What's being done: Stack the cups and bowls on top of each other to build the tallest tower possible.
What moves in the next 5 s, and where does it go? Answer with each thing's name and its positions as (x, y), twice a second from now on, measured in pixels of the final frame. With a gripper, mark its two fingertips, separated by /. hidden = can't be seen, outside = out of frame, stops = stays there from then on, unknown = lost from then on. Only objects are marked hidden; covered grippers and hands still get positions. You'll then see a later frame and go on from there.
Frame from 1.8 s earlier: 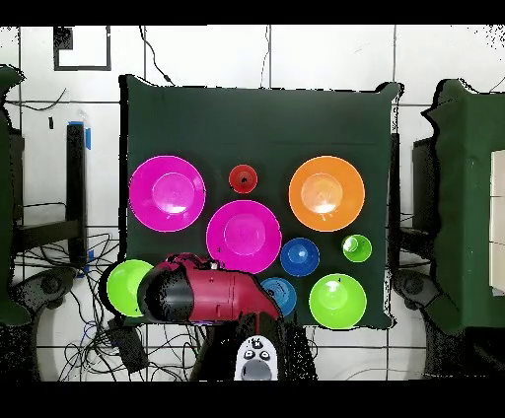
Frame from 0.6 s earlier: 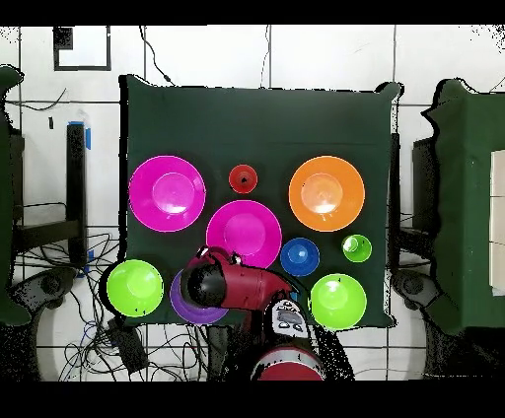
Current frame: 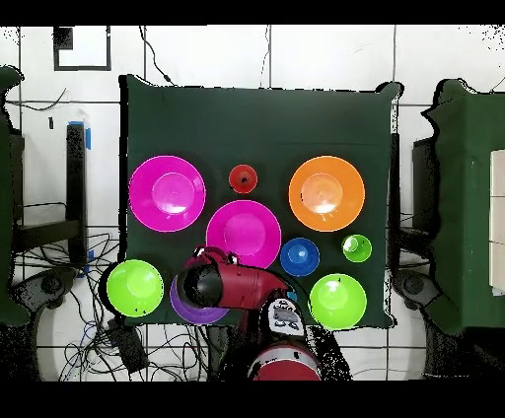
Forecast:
purple bowl: (202, 293) (202, 293) (202, 293) (202, 293) (202, 293) (202, 293) (202, 293) (201, 295) (196, 299) (193, 299) (197, 294)
gripper: (216, 250)/(230, 253) (207, 243)/(222, 247) (180, 239)/(195, 245) (178, 247)/(191, 256) (192, 261)/(203, 272) (195, 277)/(204, 289) (190, 294)/(197, 307) (188, 297)/(194, 310) (186, 300)/(191, 313) (182, 297)/(188, 310) (184, 291)/(190, 304)

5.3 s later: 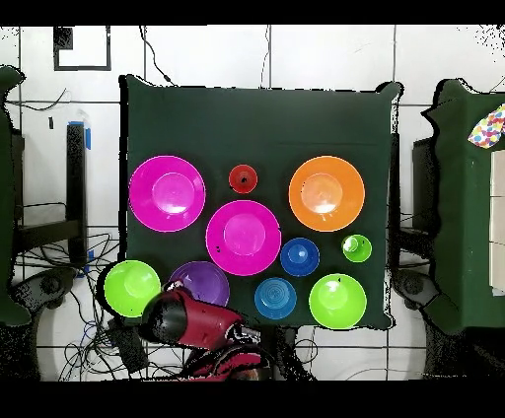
gripper: (185, 287)/(191, 300) (184, 291)/(191, 305) (184, 289)/(191, 302) (186, 282)/(193, 295) (183, 279)/(190, 292) (179, 271)/(186, 284) (179, 265)/(186, 278) (180, 266)/(187, 278) (183, 269)/(186, 275) stops

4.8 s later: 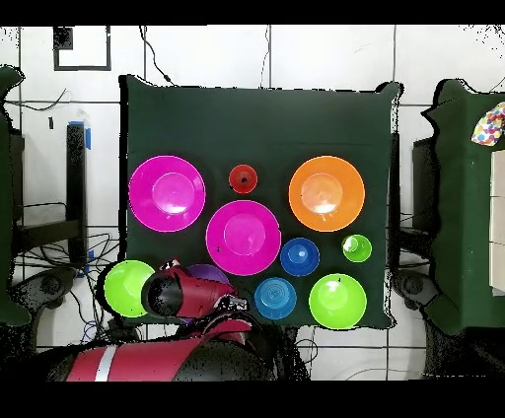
purple bowl: (200, 295) (195, 296) (196, 294) (196, 292) (198, 295) (202, 301) (220, 304) (247, 299) (271, 289) (280, 276) hidden
gripper: (185, 270)/(187, 274) (184, 271)/(185, 272) (180, 270)/(180, 270) (176, 268)/(176, 268) (179, 268)/(179, 268) (186, 281)/(186, 281) (208, 283)/(208, 283) (232, 275)/(232, 275) (259, 265)/(259, 265) (269, 253)/(269, 253) (268, 237)/(268, 237)

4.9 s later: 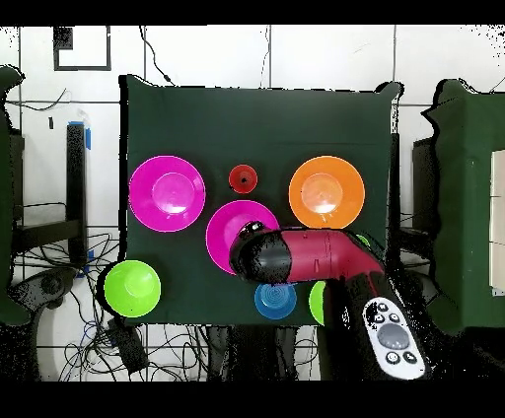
purple bowl: hidden (275, 218) (271, 202) (268, 189) (284, 190) (315, 205) (334, 227) (333, 234) (330, 229) (333, 217) (340, 204)
orange bowl: (327, 193) (327, 193) (327, 193) (328, 194) (335, 195) (341, 196) stops
gripper: (269, 241)/(269, 241) (259, 218)/(259, 218) (253, 190)/(253, 190) (250, 175)/(250, 175) (258, 174)/(258, 174) (288, 194)/(288, 194) (312, 221)/(312, 221) (306, 229)/(306, 229) (300, 227)/(300, 227) (304, 217)/(304, 217) (316, 205)/(316, 205)

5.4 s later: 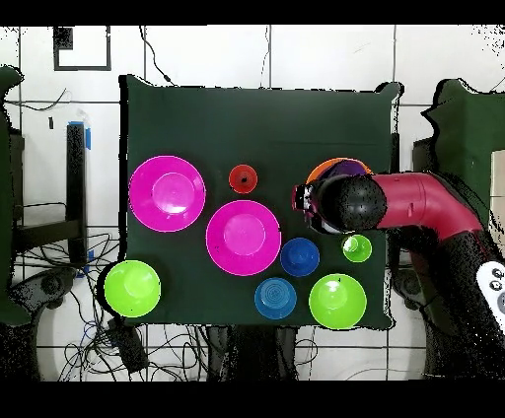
gripper: (316, 196)/(316, 196) (317, 192)/(320, 192) (313, 193)/(329, 193) (311, 192)/(327, 191) (309, 193)/(325, 192) (297, 188)/(313, 185) (286, 187)/(301, 185) (282, 192)/(297, 189) (285, 194)/(299, 191) (291, 191)/(306, 188) (309, 185)/(325, 183)

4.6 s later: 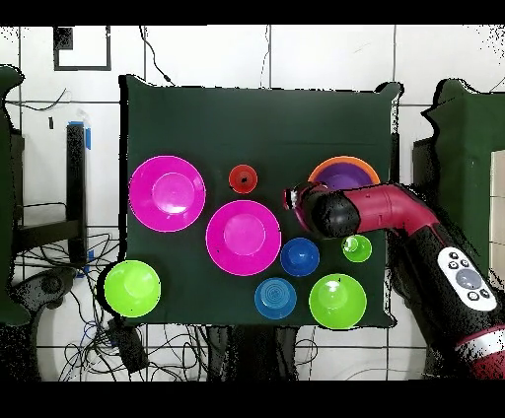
purple bowl: (344, 195) (344, 195) (344, 195) (344, 195) (344, 194) (343, 193) (338, 192) (338, 189) (338, 185) (328, 188) (309, 191)
orange bowl: (344, 194) (344, 194) (344, 194) (344, 194) (344, 194) (344, 194) (337, 193) (338, 189) (340, 185) (328, 187) (308, 191)
gripper: (295, 189)/(310, 186) (310, 185)/(326, 183) (314, 185)/(331, 183) (308, 189)/(324, 186) (303, 191)/(318, 188) (299, 192)/(313, 189) (293, 196)/(306, 192) (299, 192)/(303, 191) (309, 189)/(310, 189) (306, 189)/(306, 189) (283, 196)/(283, 196)

